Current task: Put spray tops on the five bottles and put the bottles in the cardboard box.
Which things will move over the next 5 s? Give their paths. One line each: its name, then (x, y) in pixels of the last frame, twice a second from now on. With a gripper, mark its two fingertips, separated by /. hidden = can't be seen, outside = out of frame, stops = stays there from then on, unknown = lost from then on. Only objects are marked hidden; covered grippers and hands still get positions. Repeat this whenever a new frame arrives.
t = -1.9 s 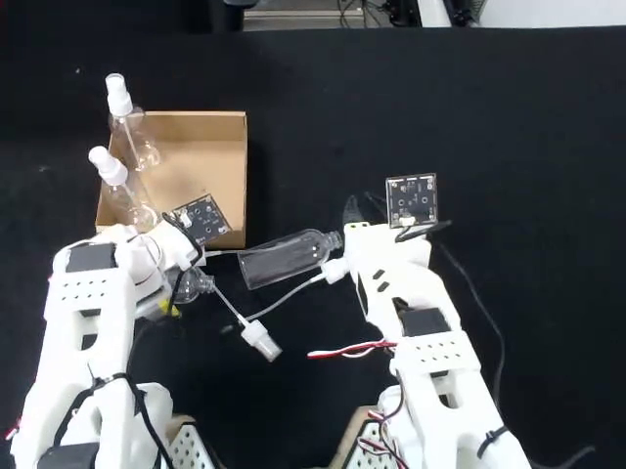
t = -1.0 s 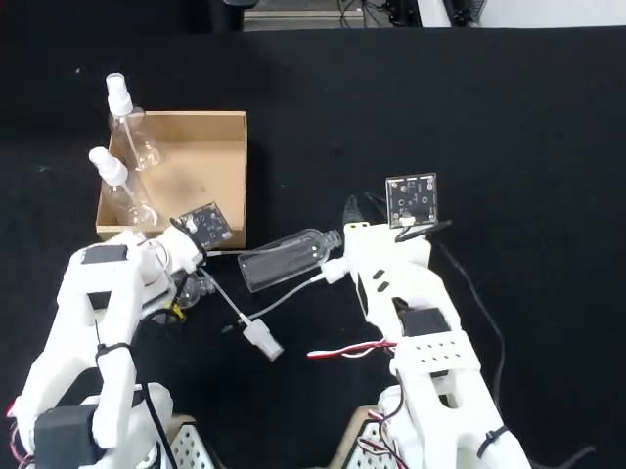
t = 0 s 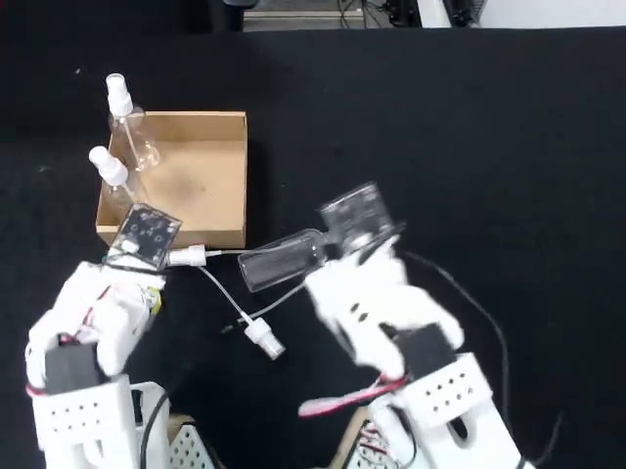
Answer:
clear plastic bottle: hidden hidden (133, 257) (132, 255) (132, 254) (170, 246) (224, 244) (271, 245) (250, 230) stops
white spray top with tube: (247, 320) hidden hidden (266, 278) (359, 259) (455, 242) (482, 239) (510, 254) (505, 274) (495, 277) (485, 280)
left gripper: (119, 277)/(158, 294) (119, 274)/(160, 286) (118, 272)/(163, 279) (116, 263)/(163, 267) (115, 258)/(161, 261) (154, 248)/(198, 256) (210, 240)/(251, 257) (260, 230)/(303, 255) (241, 212)/(287, 232) stops
right gripper: (315, 249)/(335, 239) (289, 289)/(308, 276) (264, 328)/(282, 313) (272, 323)/(289, 309) (369, 293)/(389, 283) (454, 280)/(475, 277) (475, 280)/(496, 281) (498, 285)/(518, 290) (491, 281)/(511, 291) (480, 286)/(498, 298) (468, 291)/(485, 305)

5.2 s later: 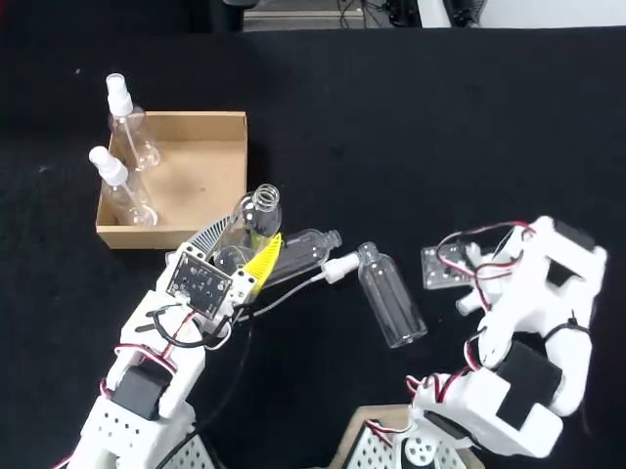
clear plastic bottle: (247, 231) (248, 227) (248, 223) (248, 223) (248, 221) (233, 213) (207, 199) (202, 197) (211, 201) (233, 209) (242, 210)
white spray top with tube: (481, 281) hidden hidden (338, 95) (305, 84) (277, 76) (242, 51) (226, 46) (219, 52) (200, 68) (227, 96)
left gripper: (236, 214)/(281, 233) (235, 210)/(281, 228) (234, 205)/(282, 223) (234, 204)/(282, 222) (232, 202)/(282, 219) (217, 199)/(267, 210) (195, 192)/(243, 194) (195, 189)/(240, 191) (201, 189)/(248, 195) (219, 191)/(270, 207) (222, 191)/(277, 207)
right gripper: (464, 293)/(480, 308) (476, 233)/(498, 241) (489, 173)/(515, 175) (348, 87)/(392, 84) (275, 57)/(326, 48) (245, 49)/(296, 39) (210, 21)/(261, 14) (195, 12)/(246, 5) (187, 19)/(238, 12) (166, 40)/(217, 30) (192, 73)/(246, 54)

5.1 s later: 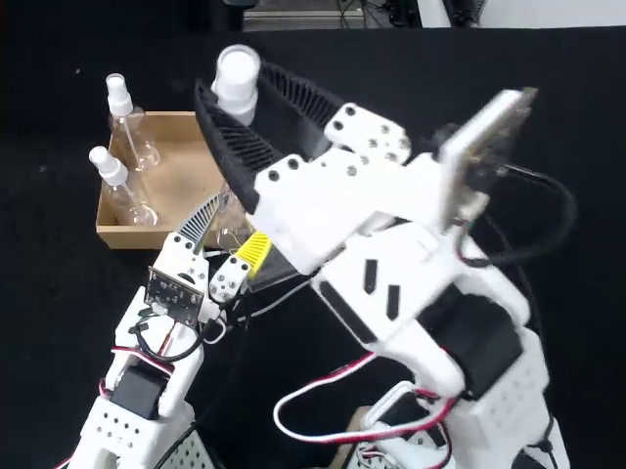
clear plastic bottle: (243, 210) (243, 210) (243, 210) (243, 210) (230, 209) (167, 202) (104, 195) (66, 191) hidden hidden hidden
white spray top with tube: (235, 102) (239, 101) (245, 142) (253, 182) (239, 181) (171, 170) (102, 159) (62, 152) hidden hidden hidden
left gripper: (222, 191)/(278, 206) (222, 191)/(278, 206) (222, 191)/(278, 206) (222, 191)/(278, 206) (209, 190)/(265, 203) (145, 184)/(202, 187) (81, 178)/(139, 171) (42, 174)/(102, 161) outside outside outside
right gripper: (200, 80)/(254, 60) (205, 74)/(255, 59) (216, 121)/(262, 98) (248, 133)/(306, 101) (357, 118)/(383, 109) (363, 152)/(391, 147) (368, 185)/(398, 185) (372, 205)/(403, 207) stops

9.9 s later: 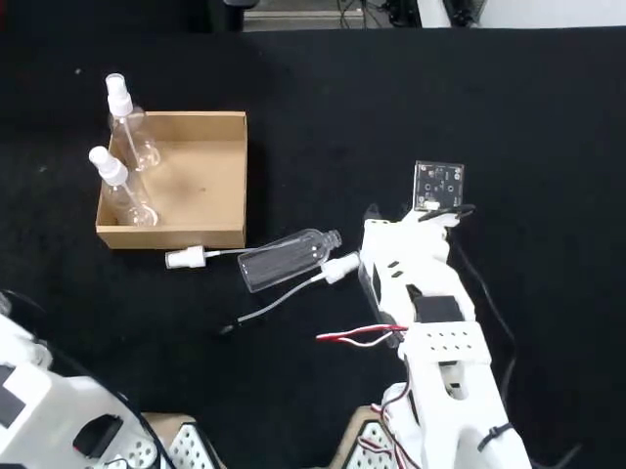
left gripper: outside outside outside outside outside outside (0, 293)/(37, 287) (0, 313)/(29, 298) outside (0, 303)/(0, 280) (0, 288)/(17, 266)

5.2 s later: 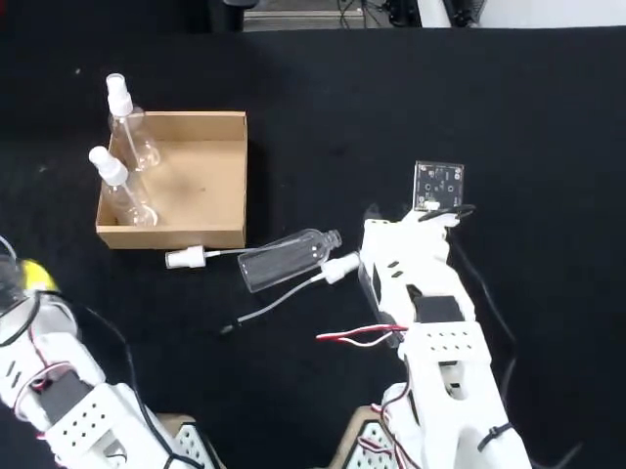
clear plastic bottle: (14, 288) (63, 324) (93, 347) stops
left gripper: (0, 281)/(24, 261) (43, 318)/(90, 299) (44, 318)/(102, 298) (5, 270)/(38, 245) (0, 246)/(1, 217) outside outside outside outside outside outside
right gripper: (372, 205)/(403, 207) (372, 205)/(403, 207) (372, 205)/(403, 207) (372, 205)/(403, 207) (372, 205)/(403, 207) (372, 205)/(403, 207) (372, 205)/(403, 207) (372, 207)/(403, 209) (372, 209)/(403, 211) (372, 212)/(403, 213) (373, 223)/(403, 223)

